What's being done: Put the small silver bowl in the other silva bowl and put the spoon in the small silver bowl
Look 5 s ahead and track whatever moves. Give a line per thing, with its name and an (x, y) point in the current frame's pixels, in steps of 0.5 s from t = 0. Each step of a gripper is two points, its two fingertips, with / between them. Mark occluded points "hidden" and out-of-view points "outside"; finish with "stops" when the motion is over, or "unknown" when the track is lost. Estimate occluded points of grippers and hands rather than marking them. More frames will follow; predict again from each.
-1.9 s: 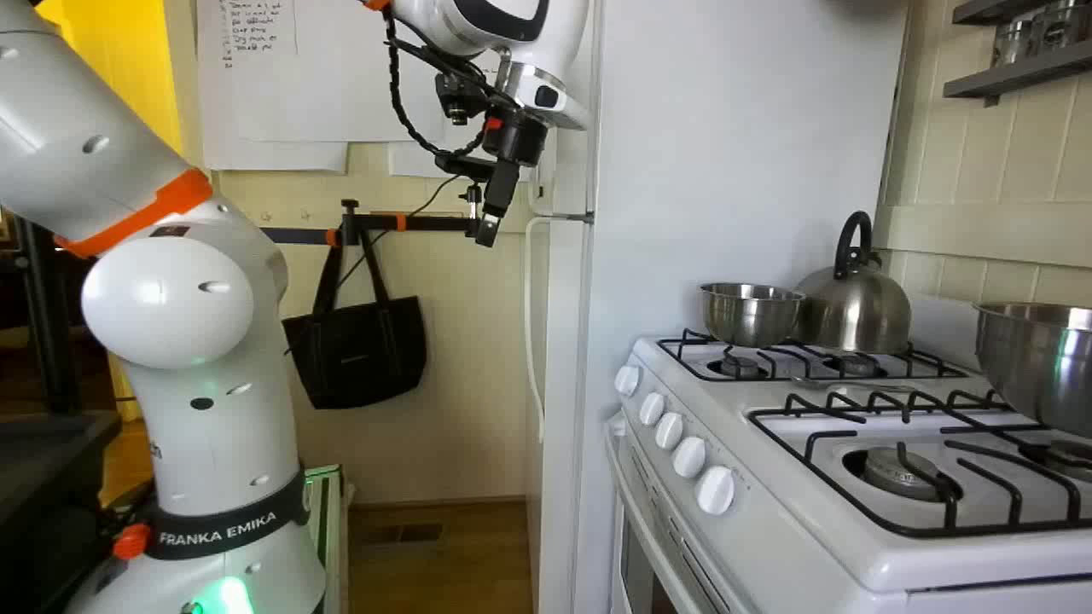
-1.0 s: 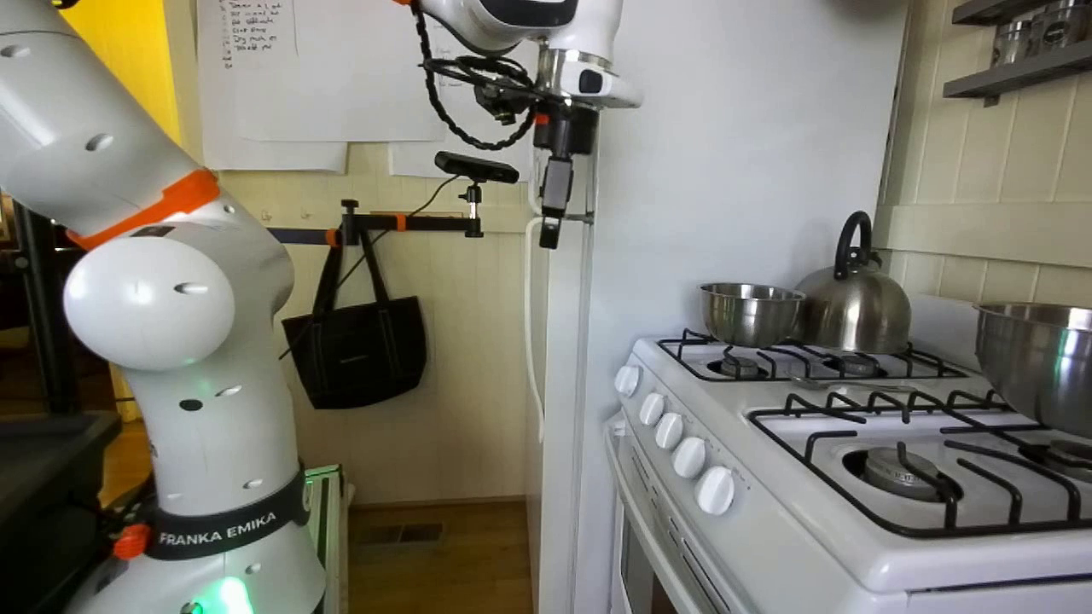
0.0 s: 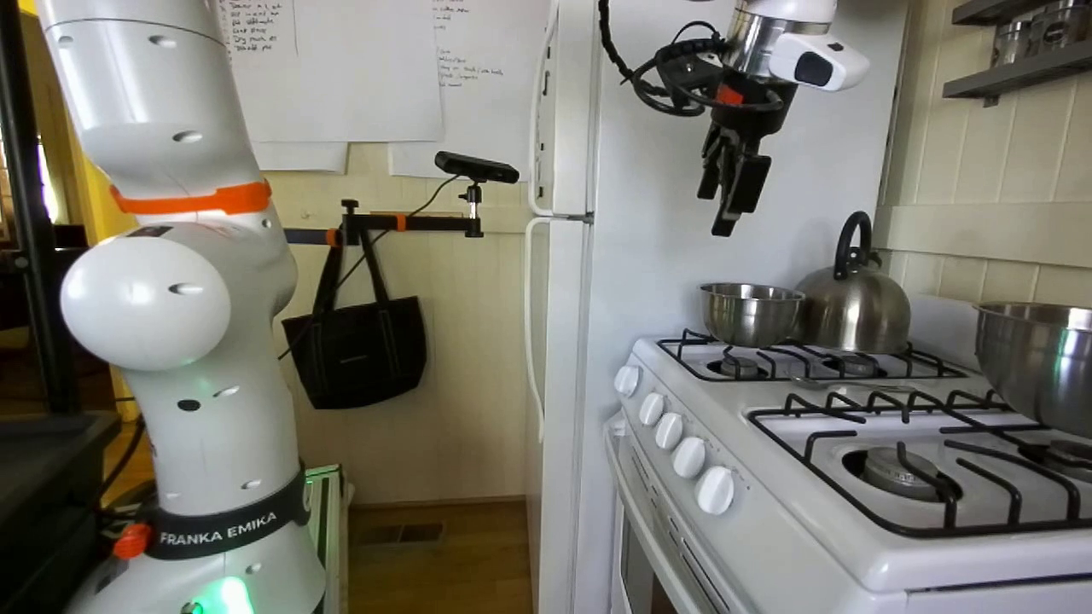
small silver bowl: (751, 314) (751, 314) (751, 314) (751, 314) (751, 314) (751, 314) (751, 314) (757, 304) (826, 227) (958, 223) (1034, 214)
gripper: (719, 236)/(704, 202) (737, 246)/(721, 212) (783, 289)/(762, 255) (787, 301)/(762, 270) (785, 315)/(756, 287) (783, 326)/(760, 305) (779, 320)/(772, 315) (780, 310)/(777, 307) (849, 224)/(845, 221) (998, 216)/(994, 212) (1042, 216)/(1040, 211)

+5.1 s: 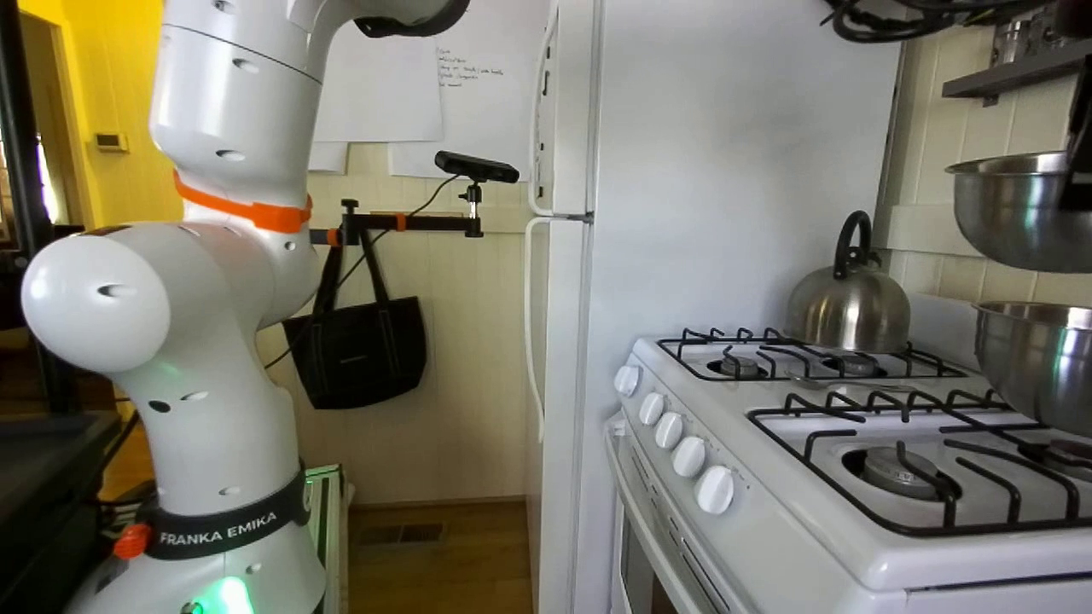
small silver bowl: (1051, 211) (1077, 209) (1069, 217) (1063, 249) (1065, 280) (1068, 297) (1063, 317) (1064, 331) (1061, 343) (1061, 348) hidden
gripper: (1077, 213)/(1077, 208) outside outside (1083, 249)/(1084, 245) outside outside (1084, 332)/(1086, 328) (1090, 344)/outside (1088, 356)/(1090, 352) outside (1090, 281)/outside

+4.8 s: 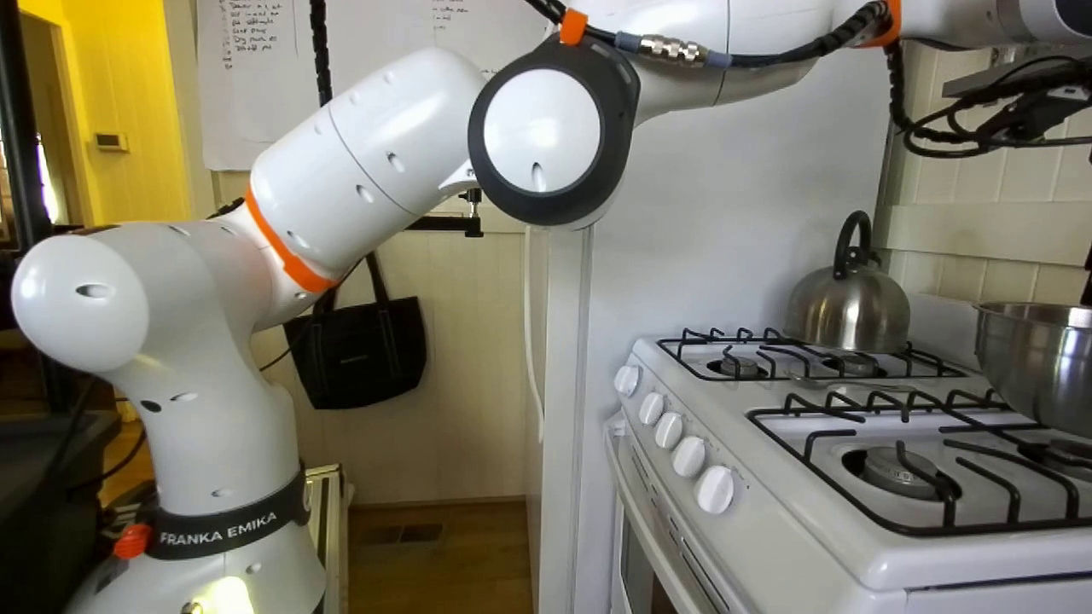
metal spoon: (867, 389) (867, 389) (867, 389) (867, 389) (867, 389) (867, 389) (867, 389) (868, 385) (871, 373) (874, 360) (909, 336)
gripper: outside (1017, 246)/(1016, 212) (875, 261)/(863, 239) (877, 284)/(860, 264) (860, 321)/(826, 296) (850, 368)/(816, 341) (884, 374)/(845, 349) (874, 396)/(837, 371) (869, 398)/(852, 388) (868, 394)/(864, 391) (903, 327)/(898, 325)

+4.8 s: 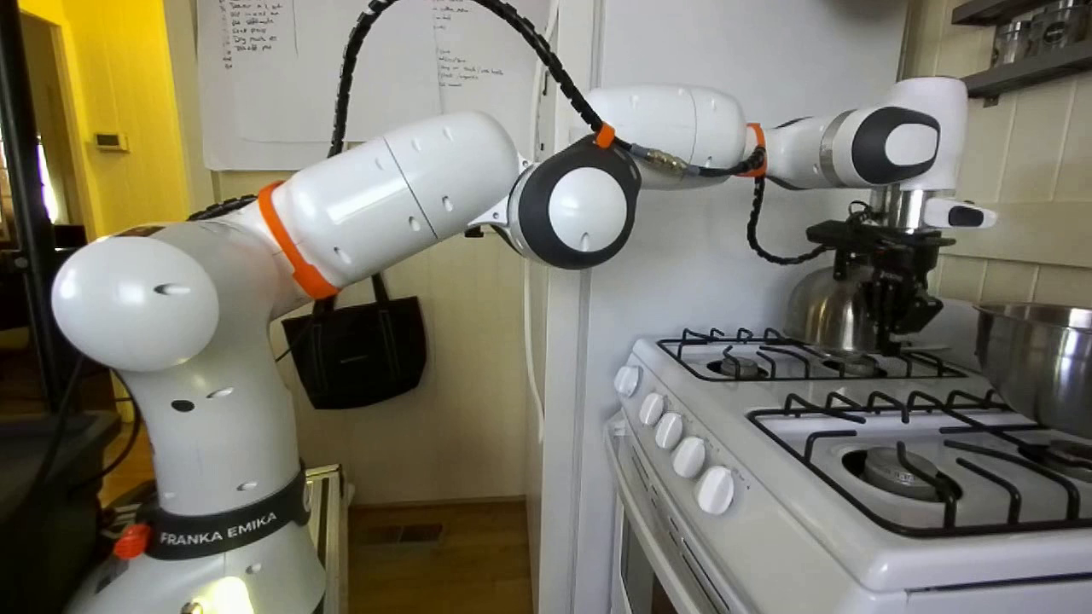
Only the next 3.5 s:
metal spoon: (875, 353) (960, 311) (1045, 270) hidden hidden hidden hidden hidden
gripper: (888, 359)/(884, 357) (952, 280)/(946, 278) outside outside outside outside outside (1014, 192)/(998, 202)

